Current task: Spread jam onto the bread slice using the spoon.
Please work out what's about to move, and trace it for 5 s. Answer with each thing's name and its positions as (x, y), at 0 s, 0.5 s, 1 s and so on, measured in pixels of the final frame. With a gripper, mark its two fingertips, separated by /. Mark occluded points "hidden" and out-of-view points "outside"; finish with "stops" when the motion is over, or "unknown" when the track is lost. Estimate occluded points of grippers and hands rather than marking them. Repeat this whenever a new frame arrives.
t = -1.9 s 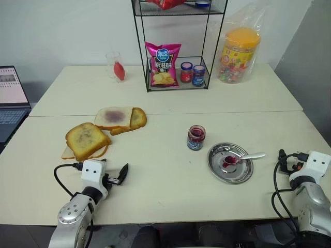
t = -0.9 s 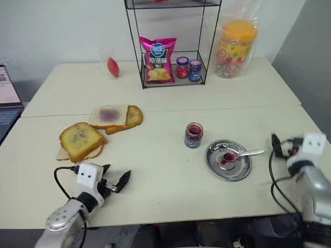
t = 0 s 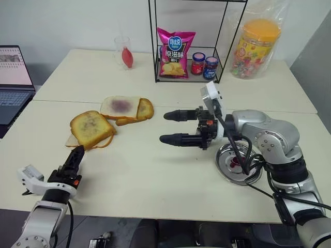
toasted bread slice: (92, 129) (89, 129) (89, 130) (89, 130) (90, 129) (89, 128) (93, 121) (155, 136) (164, 146) (161, 149) (162, 148)
left gripper: (82, 145)/(83, 150) (86, 136)/(84, 145) (79, 134)/(78, 144) (82, 130)/(80, 142) (83, 128)/(81, 139) (83, 133)/(82, 138) (86, 121)/(85, 127) (146, 137)/(144, 141) (154, 148)/(152, 152) (149, 152)/(146, 156) (118, 148)/(129, 156)
right gripper: (159, 138)/(163, 116) (159, 137)/(165, 115) (161, 135)/(167, 113) (162, 132)/(170, 111) (164, 130)/(172, 109) (164, 130)/(172, 109) (166, 127)/(174, 107) (169, 128)/(179, 109) (173, 126)/(184, 108) (173, 127)/(185, 108) (193, 127)/(210, 114)

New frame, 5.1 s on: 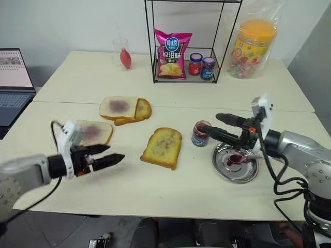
metal spoon: (247, 157) (245, 157) (244, 155) (244, 155) (243, 153) (243, 151) (234, 128) (214, 109) (205, 123) (201, 126) (205, 115)
left gripper: (110, 147)/(125, 156) (169, 128)/(170, 154) (179, 131)/(177, 158) (183, 134)/(181, 161) (185, 134)/(184, 162) (185, 134)/(184, 162) (172, 123)/(178, 146) (165, 119)/(176, 138) stops
right gripper: (198, 127)/(216, 116) (251, 138)/(255, 144) (254, 144)/(256, 153) (252, 140)/(255, 153) (252, 140)/(254, 150) (253, 141)/(254, 146) (242, 113)/(243, 118) (214, 94)/(217, 98) (199, 111)/(202, 114) (194, 114)/(197, 117) (205, 102)/(207, 106)

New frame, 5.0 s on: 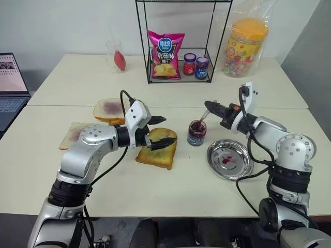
metal spoon: (205, 115) (207, 117) (206, 115) (198, 114) (163, 129) (156, 131) (155, 131) (157, 131) (158, 128) stops
open jam jar: (197, 133) (196, 133) (196, 133) (194, 133) (194, 133) (192, 133) (193, 133) (192, 133) (190, 132) (188, 130) (186, 128)
left gripper: (167, 119)/(177, 138) (166, 119)/(177, 138) (165, 118)/(175, 137) (153, 117)/(163, 138) (129, 141)/(138, 161) (126, 145)/(139, 163) (119, 151)/(137, 166) (116, 154)/(138, 168) (117, 164)/(140, 178) (119, 164)/(141, 178) (122, 165)/(143, 178)
right gripper: (205, 102)/(207, 106) (210, 101)/(212, 106) (211, 99)/(213, 103) (203, 98)/(204, 102) (158, 115)/(160, 113) (148, 121)/(150, 118) (148, 122)/(150, 119) (150, 121)/(152, 118) (151, 118)/(153, 115) (152, 116)/(154, 113) (154, 114)/(156, 111)

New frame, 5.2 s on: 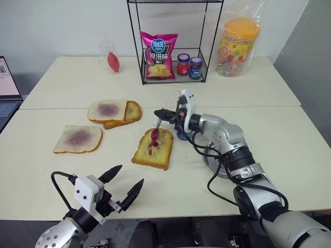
metal spoon: (158, 126) (157, 130) (156, 133) (159, 124) (158, 129) (155, 134) (158, 125) (172, 110) (206, 113) (235, 139) (237, 153)
left gripper: (123, 165)/(144, 178) (124, 164)/(145, 178) (125, 164)/(147, 178) (126, 163)/(147, 177) (127, 162)/(148, 177) (127, 163)/(148, 178) (126, 162)/(146, 176) (115, 146)/(134, 163) (120, 128)/(130, 152) (153, 137)/(153, 166) (162, 142)/(160, 172)
right gripper: (154, 113)/(156, 111) (152, 118)/(154, 116) (151, 120)/(153, 118) (153, 112)/(155, 110) (151, 117)/(154, 115) (146, 123)/(149, 120) (150, 113)/(153, 111) (166, 97)/(169, 95) (204, 98)/(206, 98) (238, 125)/(239, 128) (243, 138)/(245, 143)

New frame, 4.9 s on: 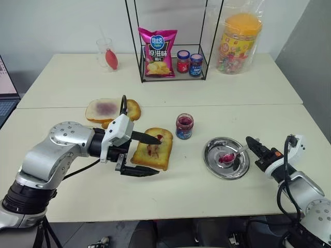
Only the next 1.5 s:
left gripper: (161, 143)/(160, 172) (161, 141)/(160, 169) (149, 134)/(152, 159) (136, 127)/(141, 148)
right gripper: (246, 137)/(248, 142) (239, 138)/(241, 144) (242, 137)/(251, 138) (246, 136)/(264, 128)

